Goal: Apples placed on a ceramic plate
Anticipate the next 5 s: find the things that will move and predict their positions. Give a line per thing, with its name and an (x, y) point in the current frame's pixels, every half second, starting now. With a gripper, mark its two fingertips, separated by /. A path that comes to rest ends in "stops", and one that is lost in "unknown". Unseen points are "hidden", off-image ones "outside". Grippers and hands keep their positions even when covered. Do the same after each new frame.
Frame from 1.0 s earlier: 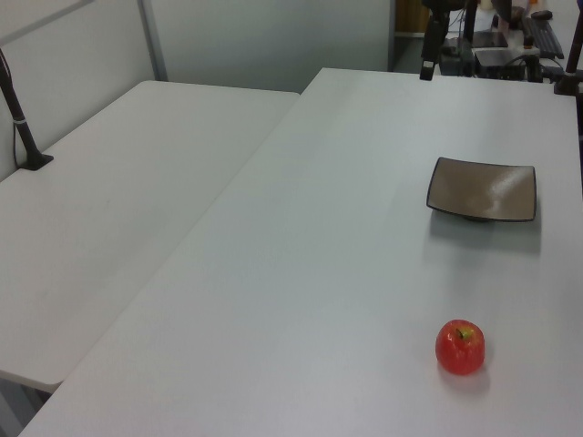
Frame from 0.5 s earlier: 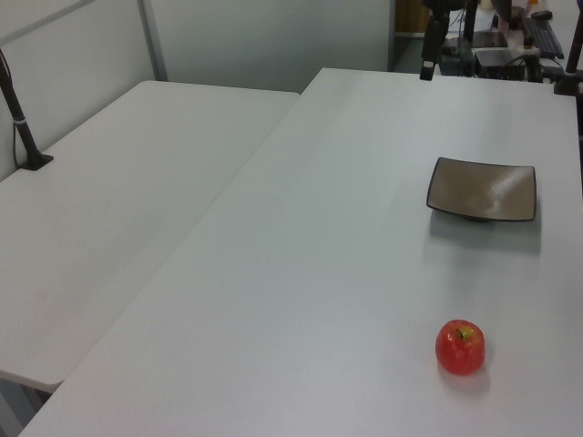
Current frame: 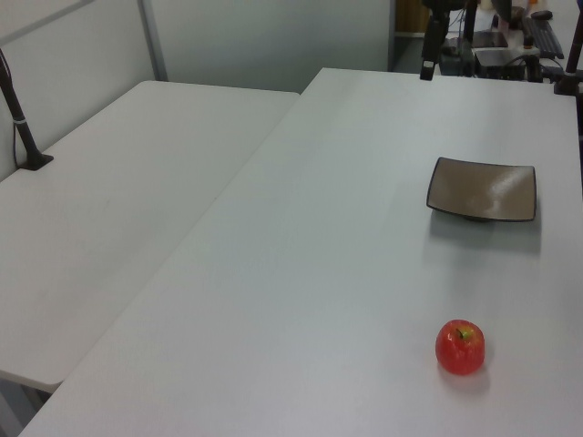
gripper: (431, 63)/(425, 79) (431, 61)/(426, 78) (435, 68)/(434, 85) (451, 114)/(457, 136) (474, 175)/(490, 205) (479, 241)/(496, 275) (479, 286)/(496, 323) (465, 307)/(480, 344) (462, 319)/(481, 358) (455, 321)/(475, 361) (451, 326)/(470, 364)

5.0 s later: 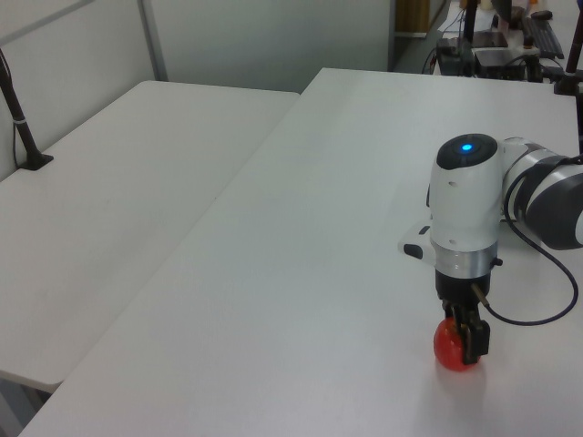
red apple: (457, 344) (456, 343) (447, 313) (458, 232) (474, 133) (480, 109) (482, 129) (475, 171) (475, 188) stops
gripper: (452, 328)/(469, 363) (452, 330)/(467, 361) (442, 301)/(457, 332) (456, 218)/(465, 246) (473, 128)/(479, 147) (477, 101)/(486, 115) (480, 121)/(487, 136) (472, 164)/(478, 182) (473, 177)/(479, 196) (473, 162)/(479, 186) (450, 83)/(454, 102)

